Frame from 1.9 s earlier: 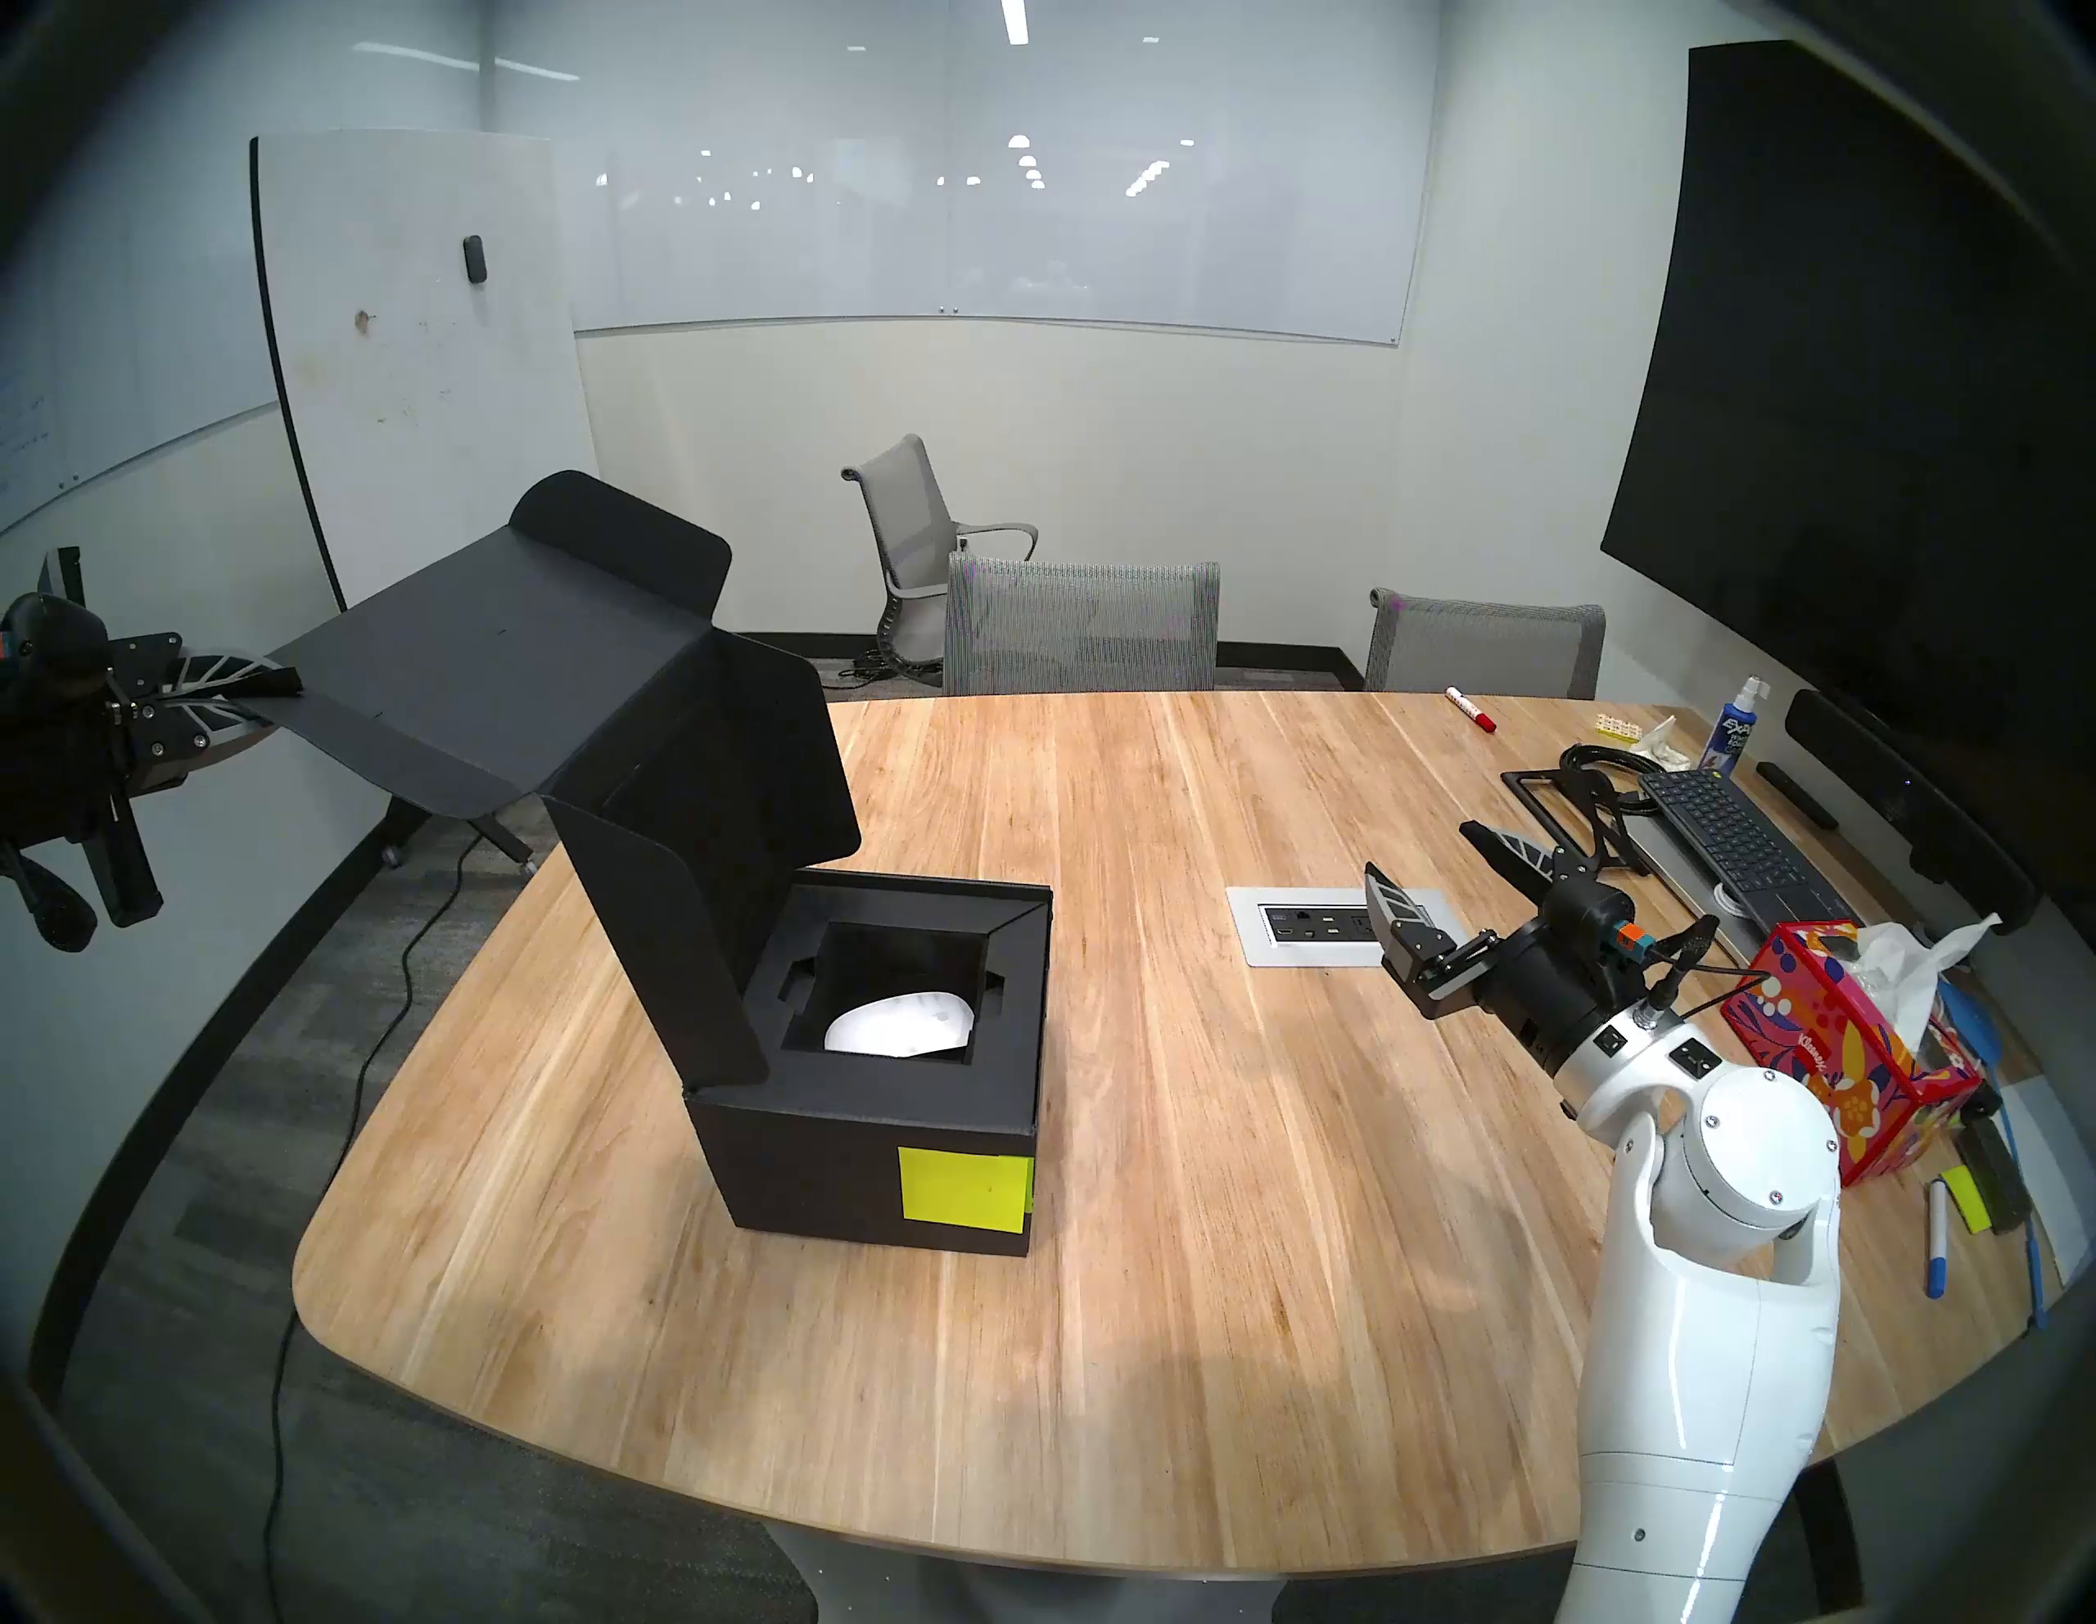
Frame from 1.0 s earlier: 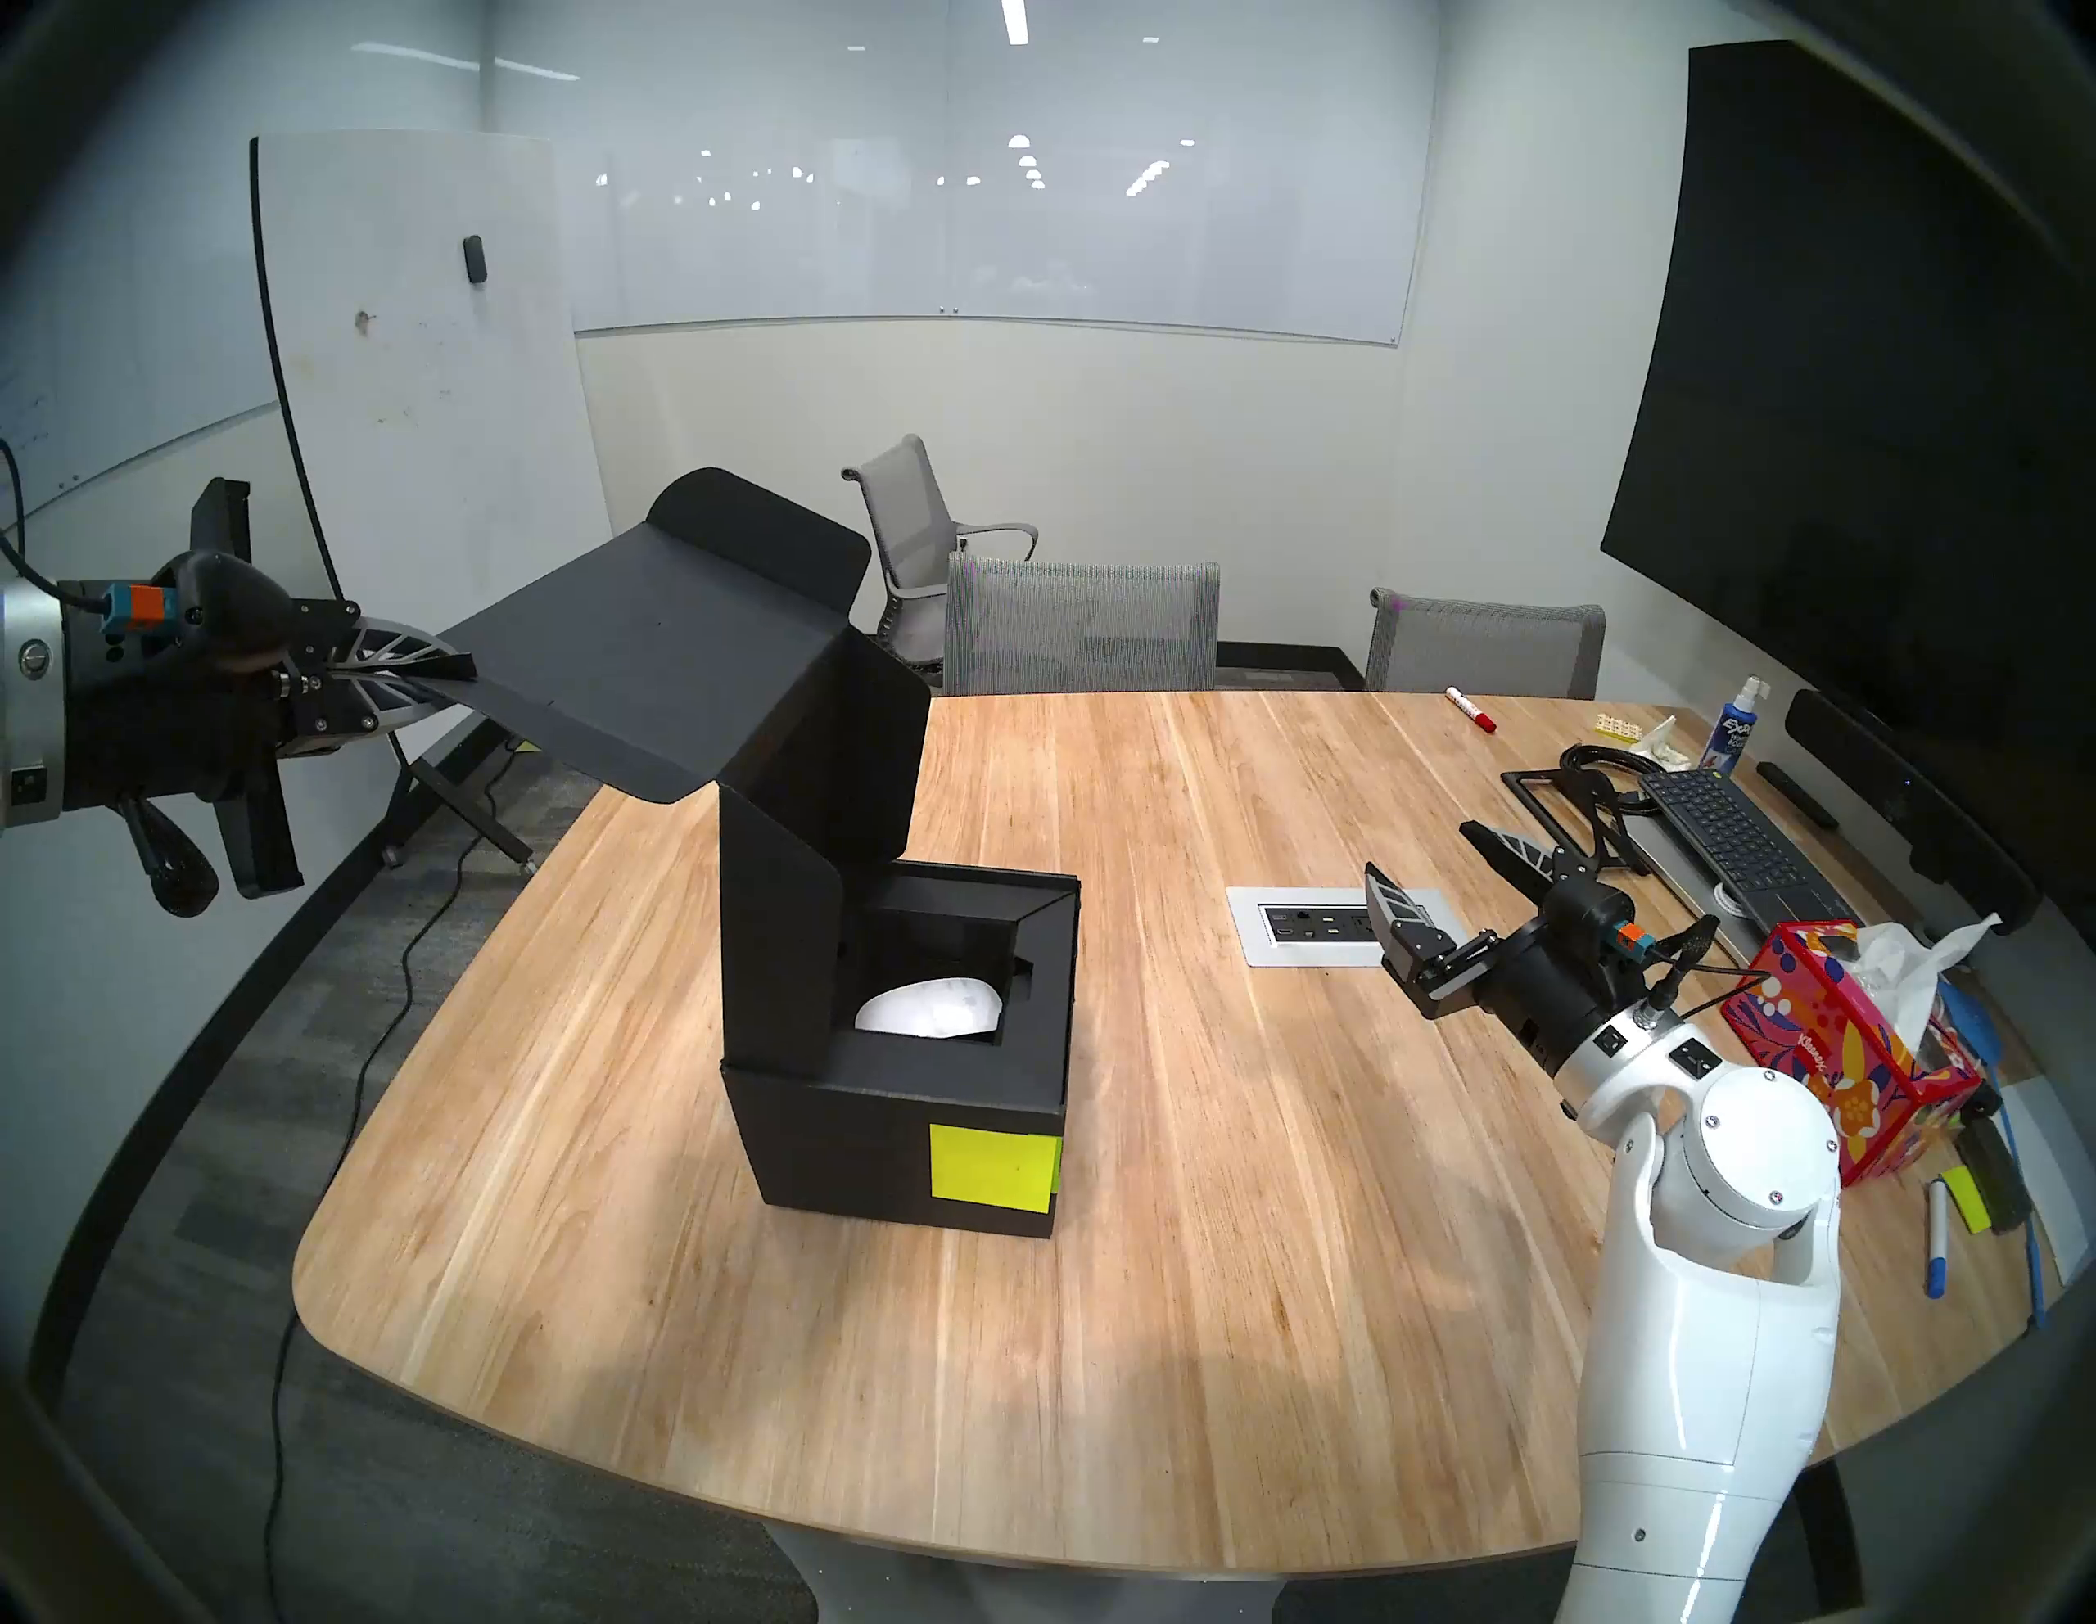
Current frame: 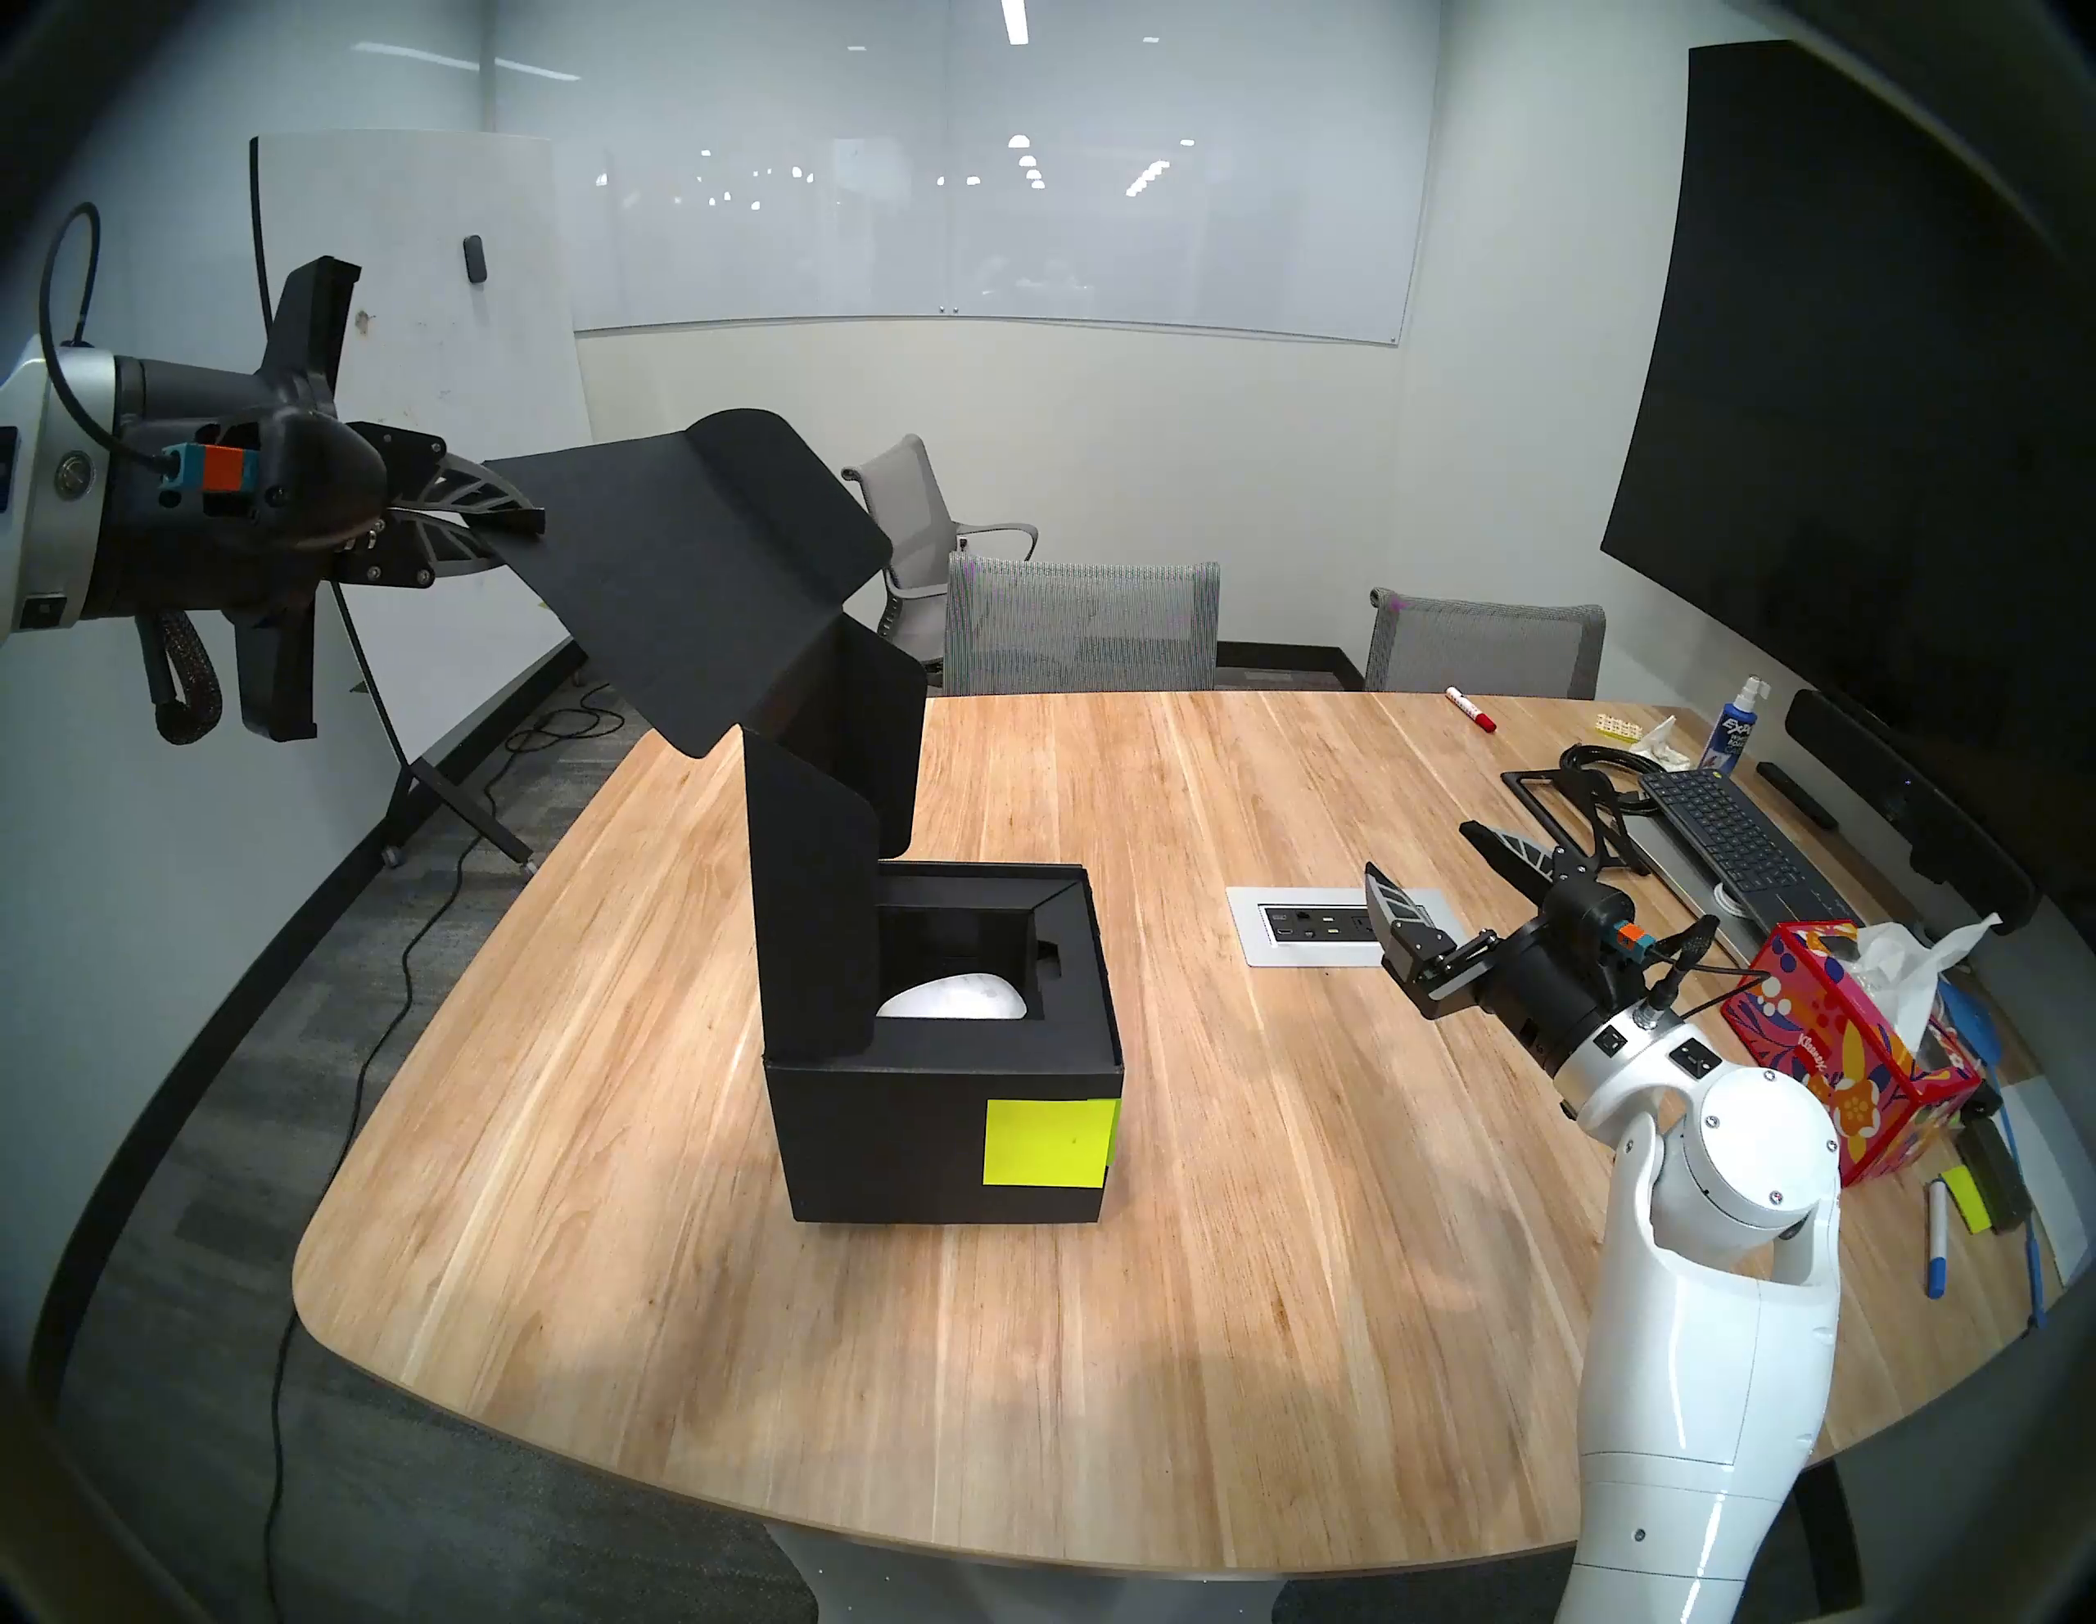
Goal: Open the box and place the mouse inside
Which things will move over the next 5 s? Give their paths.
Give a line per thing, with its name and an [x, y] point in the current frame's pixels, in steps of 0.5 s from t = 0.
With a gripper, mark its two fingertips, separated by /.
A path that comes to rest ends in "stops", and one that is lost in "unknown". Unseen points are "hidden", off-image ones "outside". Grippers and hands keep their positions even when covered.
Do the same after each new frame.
black cardboard box with hinged lid: [842, 838] [899, 860] [938, 871] [961, 871] [962, 873] [933, 871] [926, 871] [924, 871] [918, 871] [907, 927] [894, 998]
white computer mouse: [950, 1005] [996, 1000] [1017, 995] [1026, 990] [1041, 988] stops
robot's left gripper: [544, 525]/[543, 534] [656, 663]/[653, 670] [710, 720]/[707, 726] [746, 695]/[742, 702] [809, 706]/[806, 713] [902, 621]/[822, 805] [916, 642]/[849, 828] [935, 617]/[870, 807] [967, 618]/[905, 810] [997, 679]/[938, 866] [1017, 705]/[966, 892]

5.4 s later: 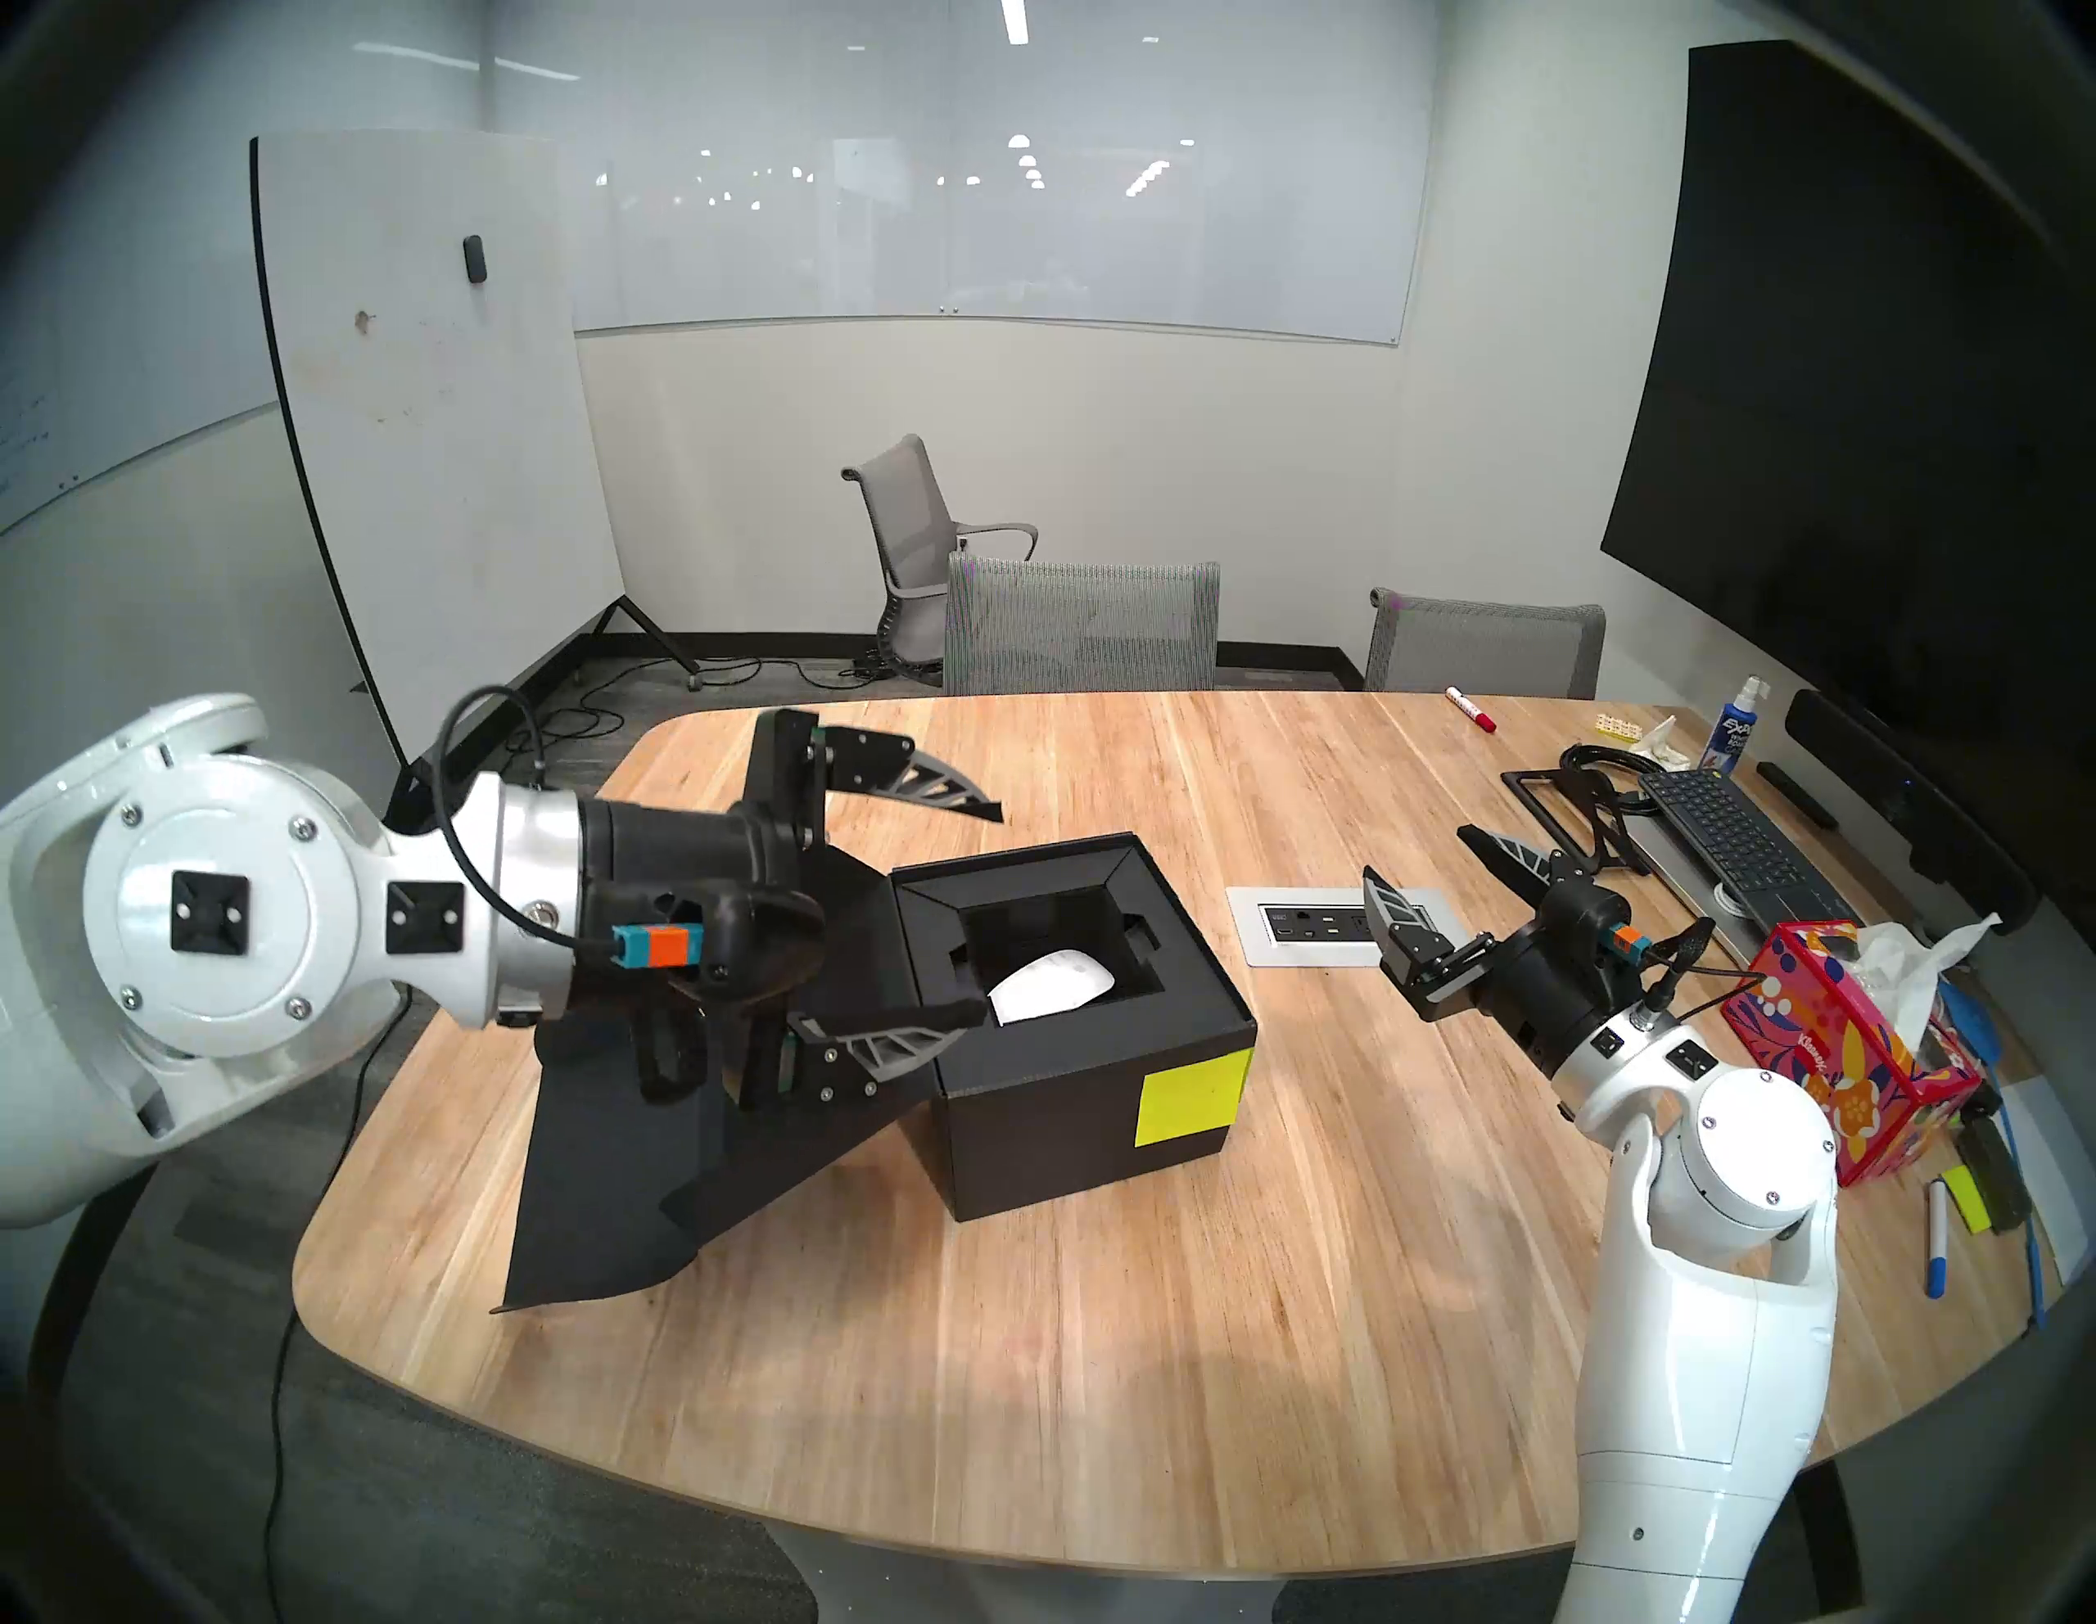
black cardboard box with hinged lid: [884, 1054] [882, 1048] [878, 1038] [878, 1038] [874, 1031] [874, 1029] [874, 1028] [864, 1002] [864, 967] [873, 937] [874, 892]
robot's left gripper: [1003, 829]/[986, 1004] [868, 1036]/[888, 1167] [792, 1005]/[834, 1118] [736, 1035]/[789, 1138] [665, 1057]/[726, 1150] [613, 1075]/[682, 1161] [547, 1107]/[623, 1189] [502, 1135]/[514, 1146] [481, 1039]/[487, 1043] [501, 982]/[505, 988] [531, 841]/[533, 849]

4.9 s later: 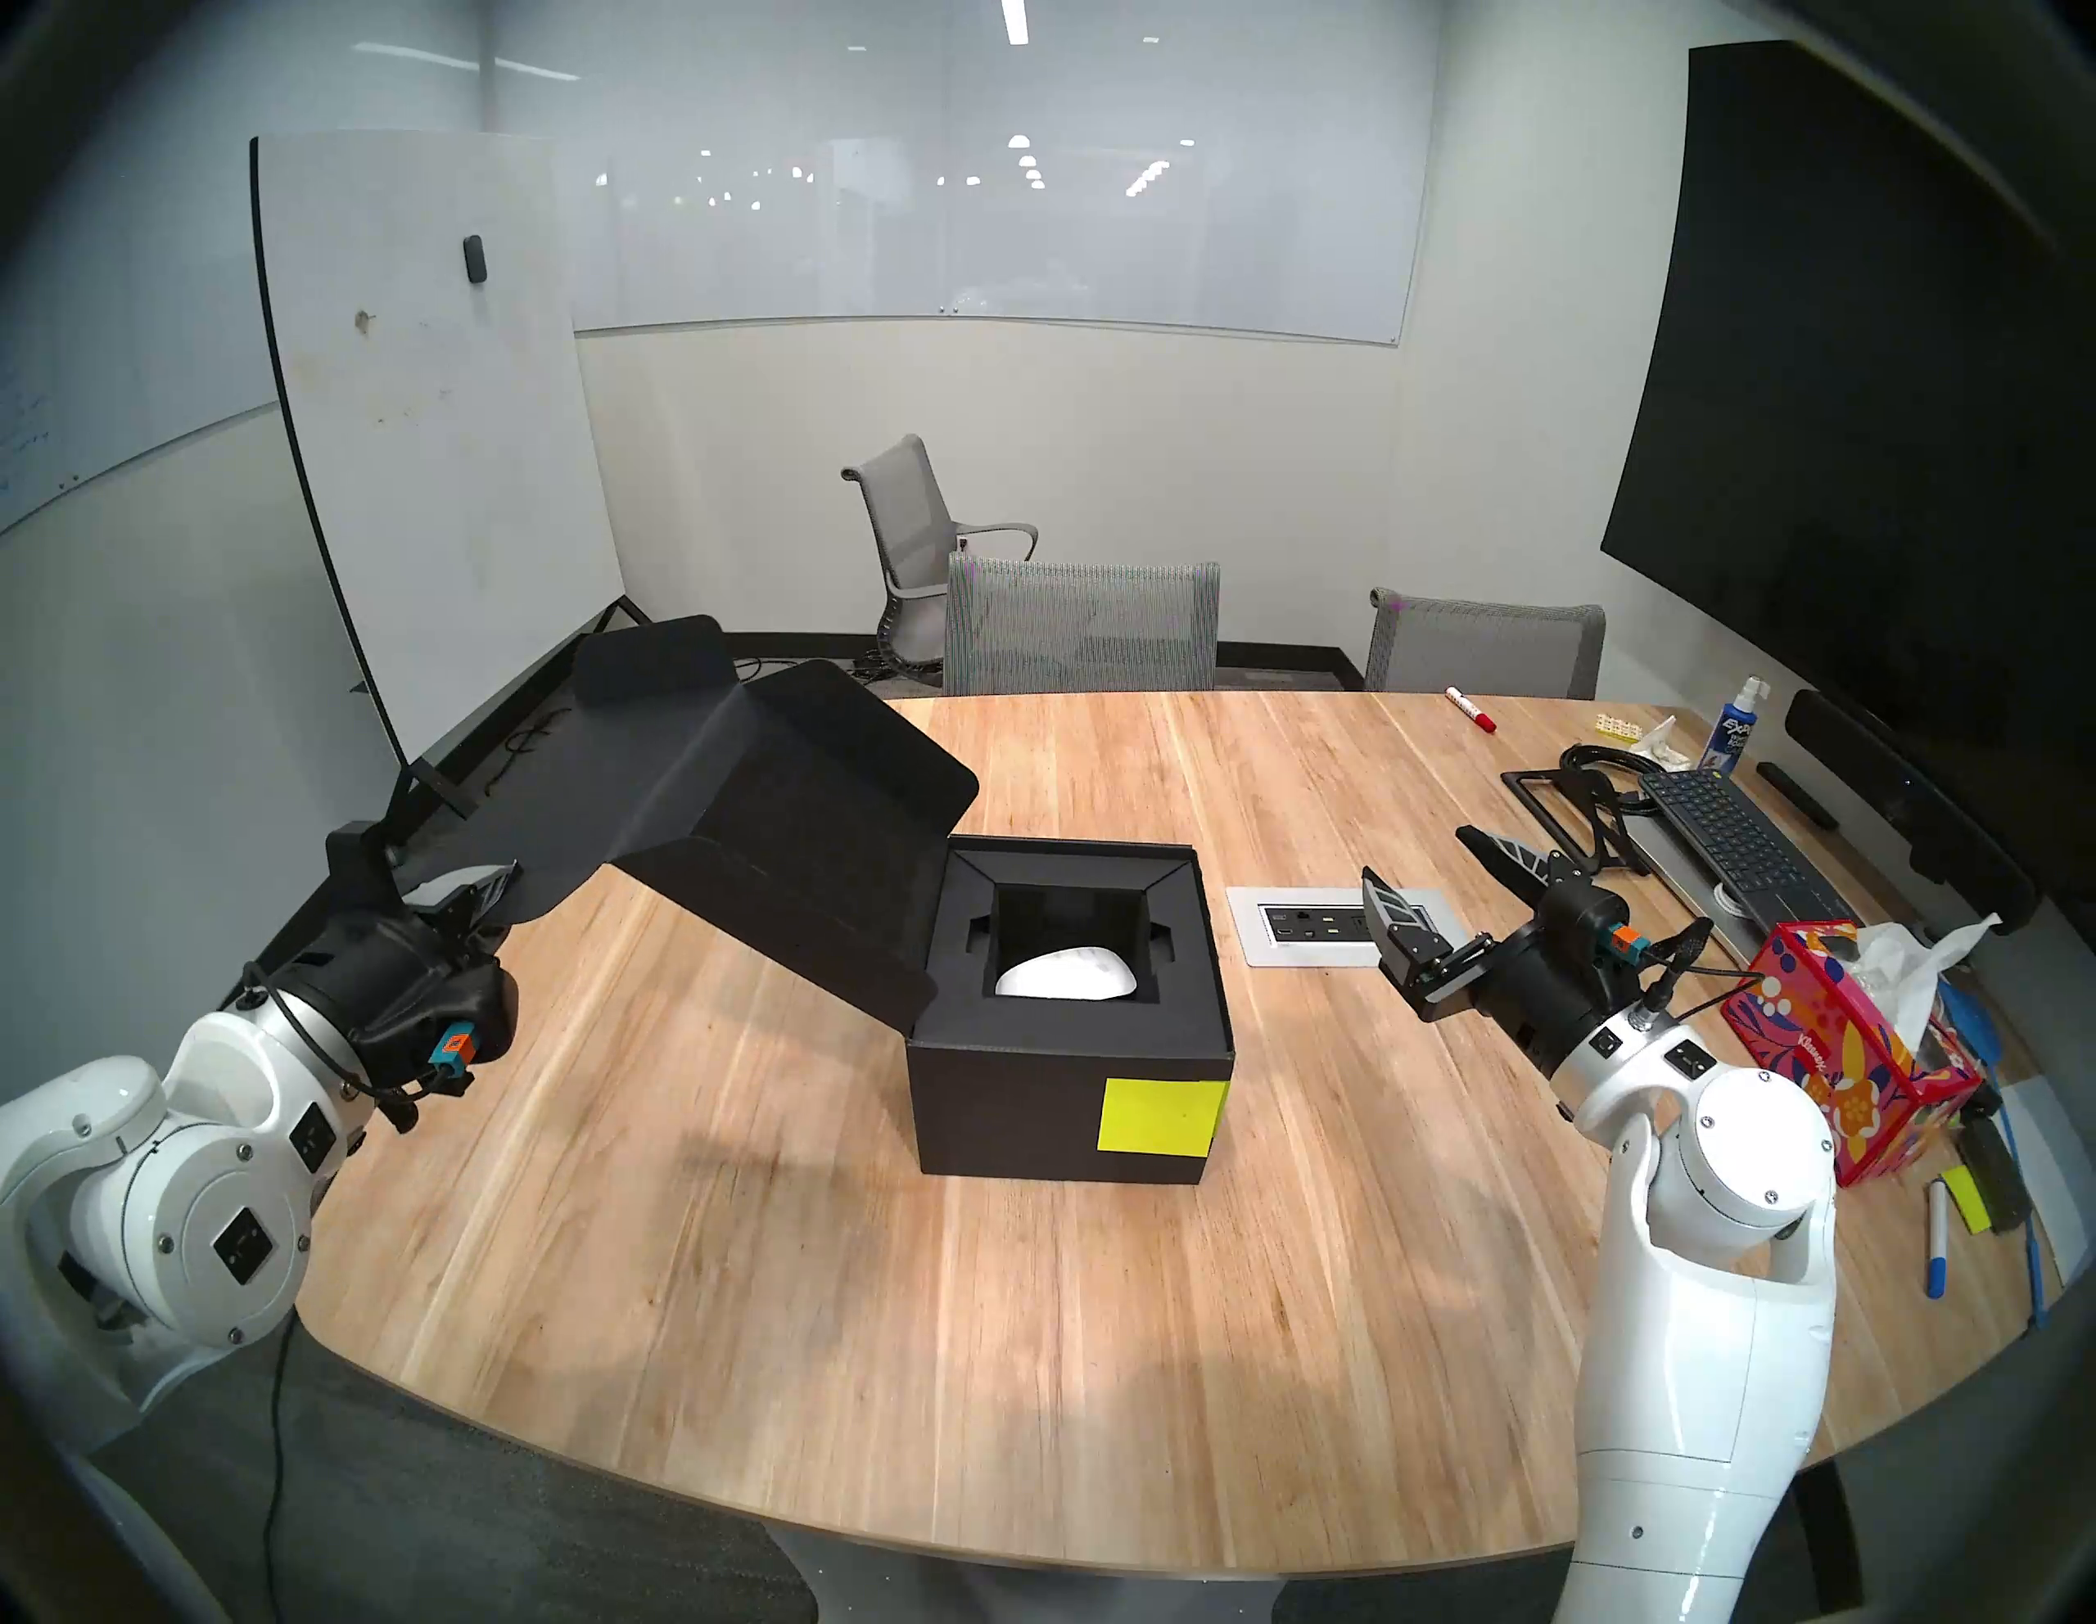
black cardboard box with hinged lid: [868, 900] [897, 858] [911, 822] [933, 812] [962, 828] [990, 845] [1018, 861] [1021, 851] stops
white computer mouse: [1068, 976] [1081, 979] [1084, 982] [1091, 986] [1096, 1002] [1101, 1018] [1107, 1035] [1107, 1035] [1107, 1037] stops
robot's left gripper: [522, 870]/[525, 877] [572, 748]/[572, 753] [641, 677]/[639, 681] [720, 664]/[716, 667] [785, 668]/[779, 670] [835, 693]/[830, 695] [853, 710]/[846, 710] [866, 698]/[859, 697] [887, 701]/[880, 699] [914, 721]/[907, 720] [935, 735]/[929, 733]

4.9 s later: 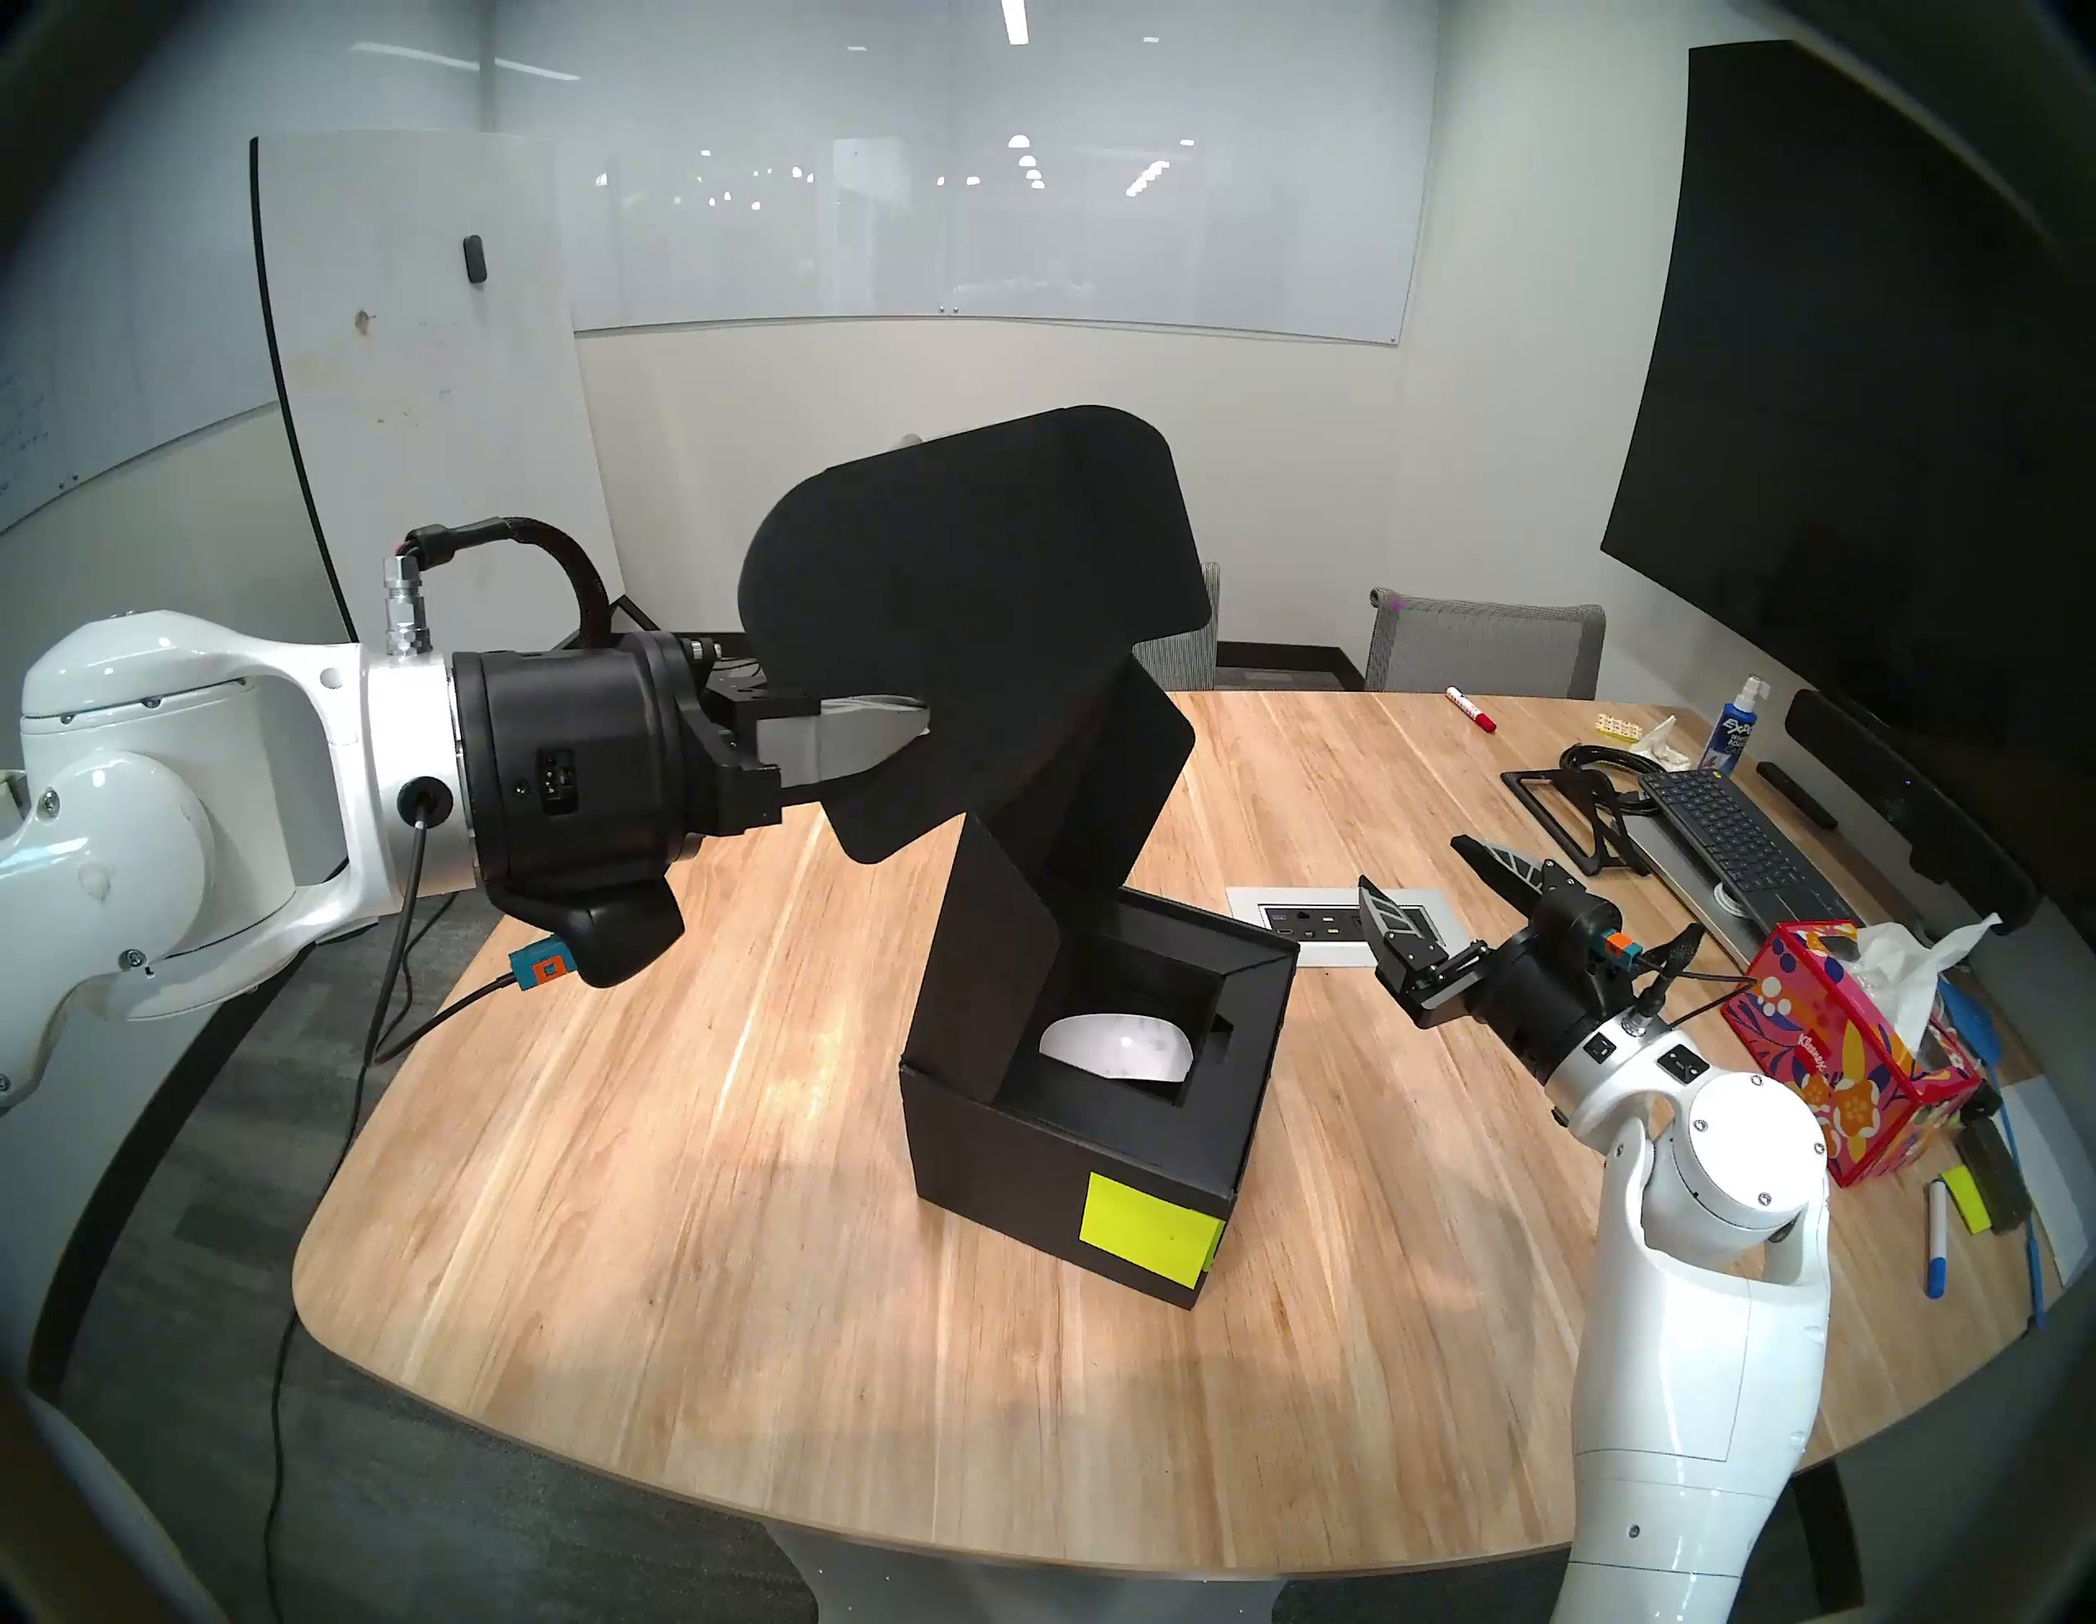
black cardboard box with hinged lid: [1035, 851] [1045, 855] [1049, 862] [1054, 869] [1057, 875] [1059, 879] stops
white computer mouse: [1117, 1048] [1123, 1054] [1132, 1060] [1141, 1066] [1147, 1070] stops
robot's left gripper: [931, 732]/[925, 730] [948, 749]/[942, 746] [963, 771]/[957, 769] [974, 796]/[969, 793] [984, 818]/[979, 815] [991, 831]/[986, 828] [996, 836]/[991, 832] [998, 842]/[994, 839] [1003, 854]/[998, 850] stops
robot's right gripper: [1449, 844]/[1360, 881] [1448, 845]/[1360, 883] [1448, 846]/[1359, 883] [1486, 841]/[1397, 877] [1514, 859]/[1426, 895] [1467, 818]/[1381, 863] [1431, 730]/[1343, 785] [1458, 671]/[1366, 728] [1578, 650]/[1483, 695] [1629, 650]/[1533, 687] [1709, 793]/[1619, 817]

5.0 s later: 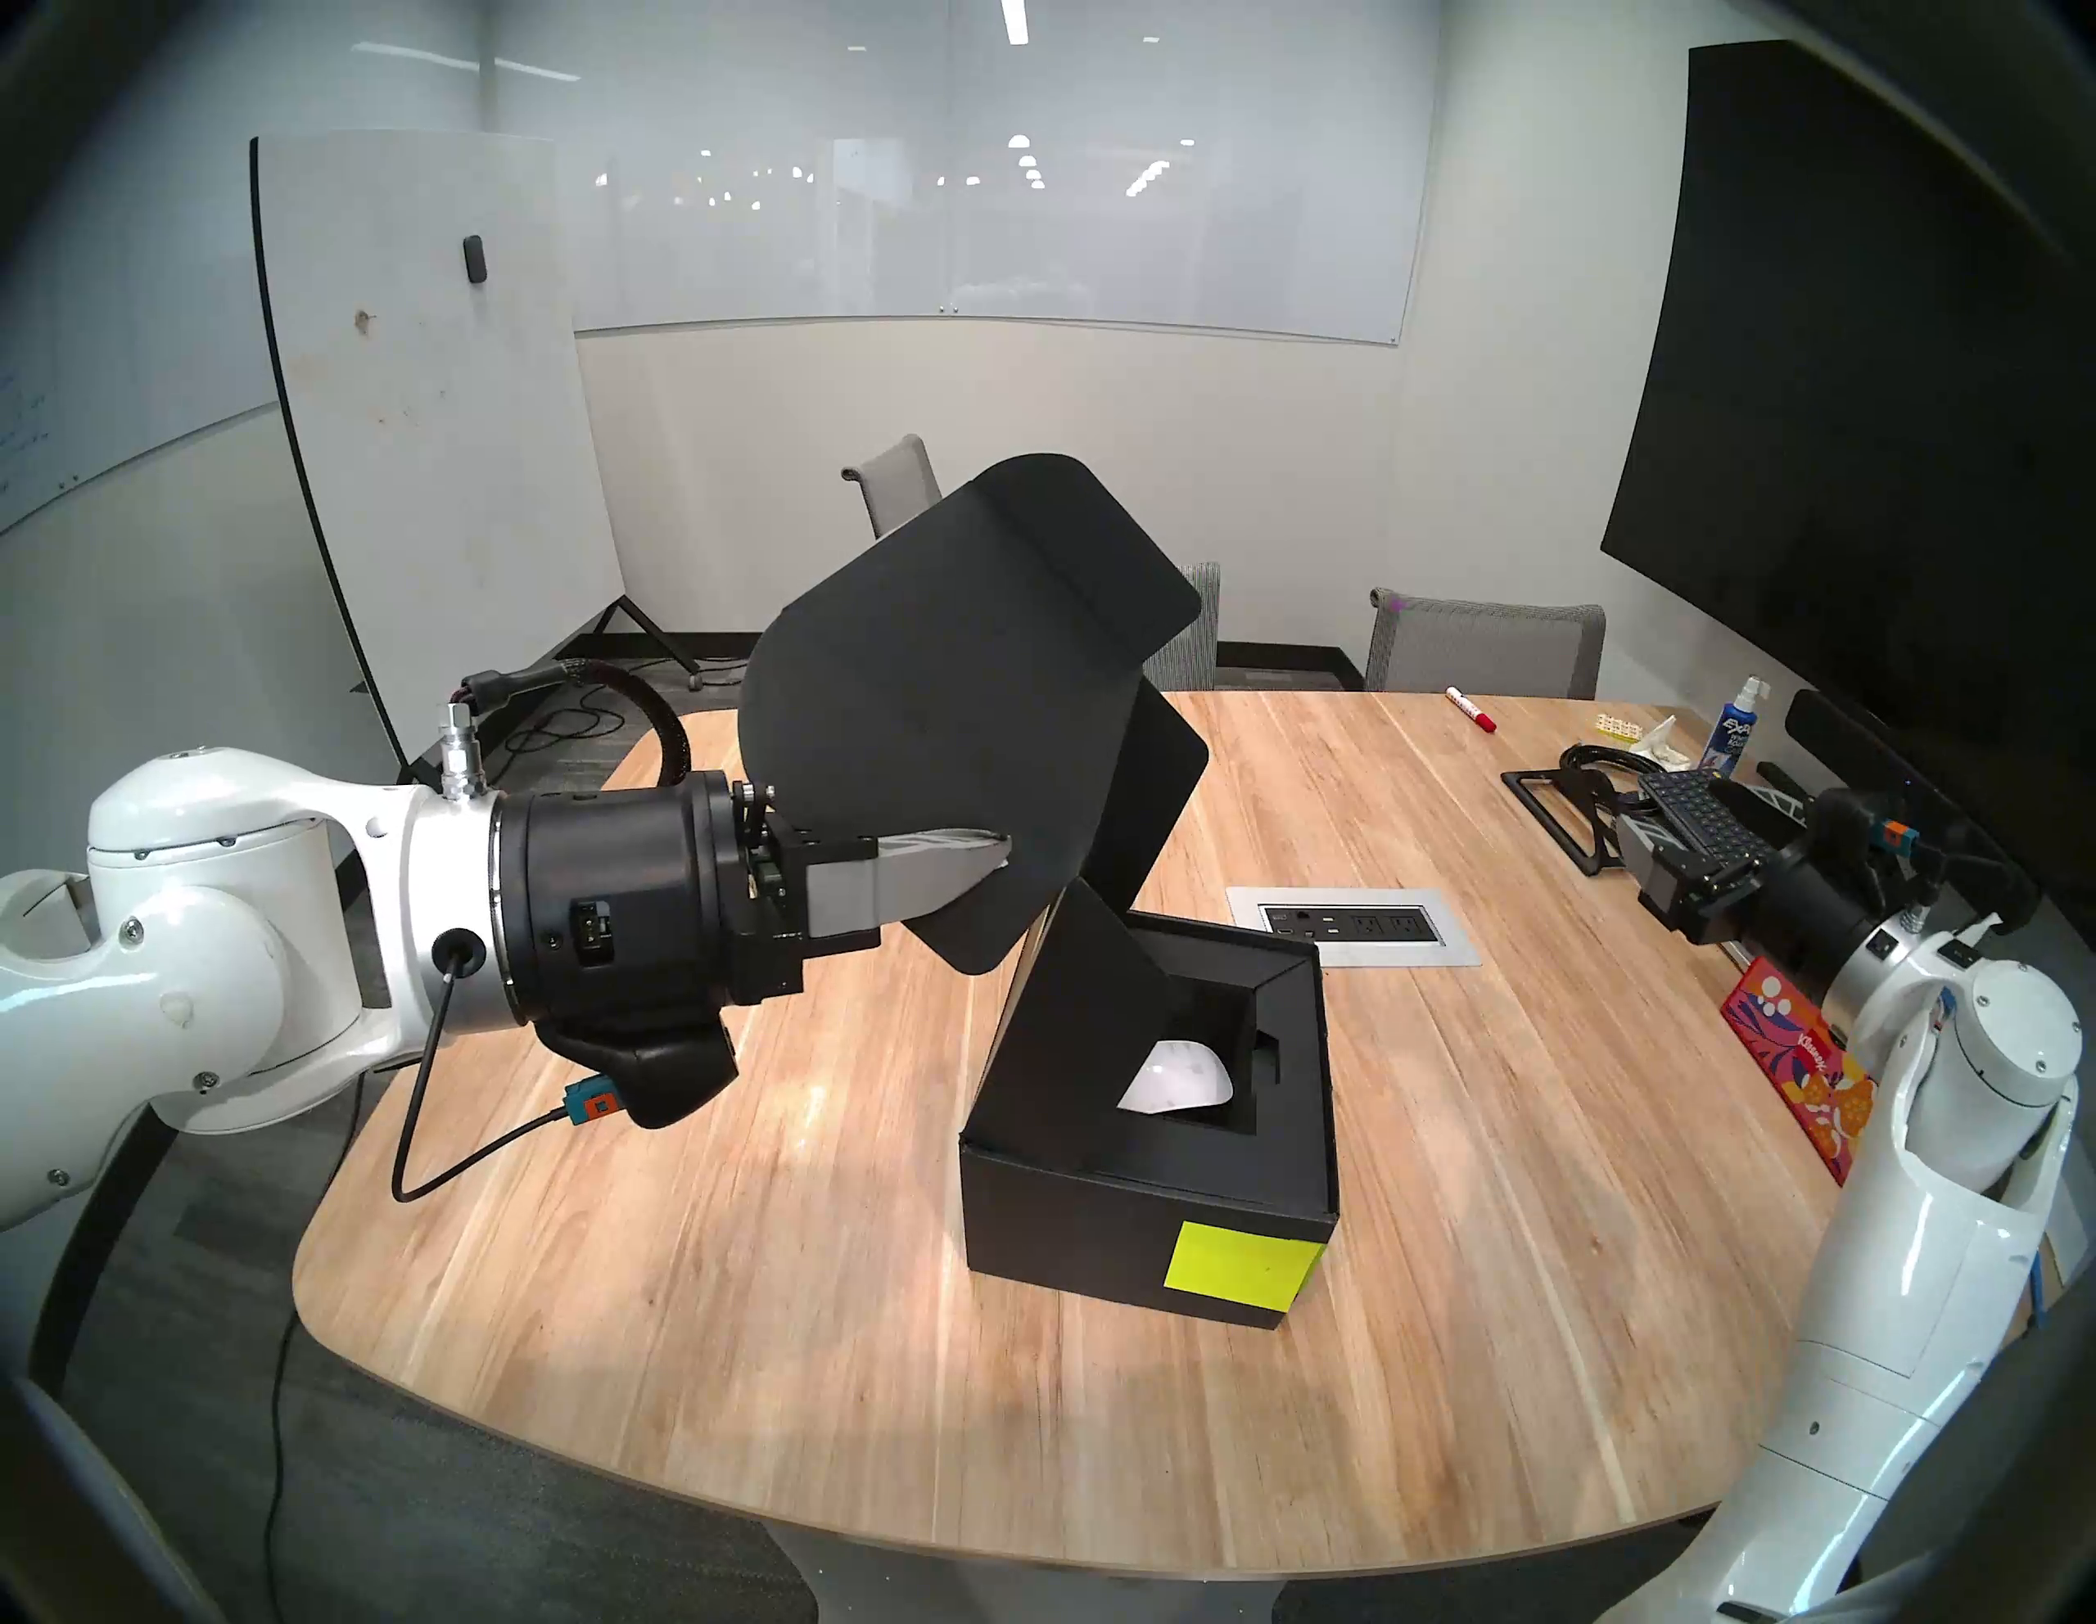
black cardboard box with hinged lid: [1064, 891] [1064, 894] [1064, 897] [1062, 901] [1053, 906] [1035, 912] [1040, 908] [1047, 912] [1065, 945] [1086, 985] [1107, 1025]
white computer mouse: [1156, 1077] [1156, 1077] [1156, 1077] [1156, 1077] [1144, 1074] [1107, 1064] [1070, 1050] [1059, 1042] hidden hidden hidden
robot's left gripper: [1008, 868]/[1003, 864] [1010, 871]/[1005, 869] [1011, 881]/[1007, 878] [1015, 897]/[1010, 894] [1018, 919]/[1013, 916] [1017, 949]/[1012, 947] [1005, 921]/[1001, 919] [991, 919]/[988, 917] [999, 984]/[975, 970] [1036, 1045]/[952, 1000] [1029, 1035]/[942, 1011]
robot's right gripper: [1709, 793]/[1619, 817] [1667, 928]/[1585, 949] [1540, 1040]/[1470, 1067] [1455, 1110]/[1389, 1138] [1388, 1143]/[1321, 1173] [1319, 1135]/[1251, 1170] [1252, 1129]/[1181, 1167] [1222, 1126]/[1148, 1164] [1223, 1131]/[1146, 1168] [1258, 1150]/[1180, 1185] [1407, 1177]/[1325, 1204]

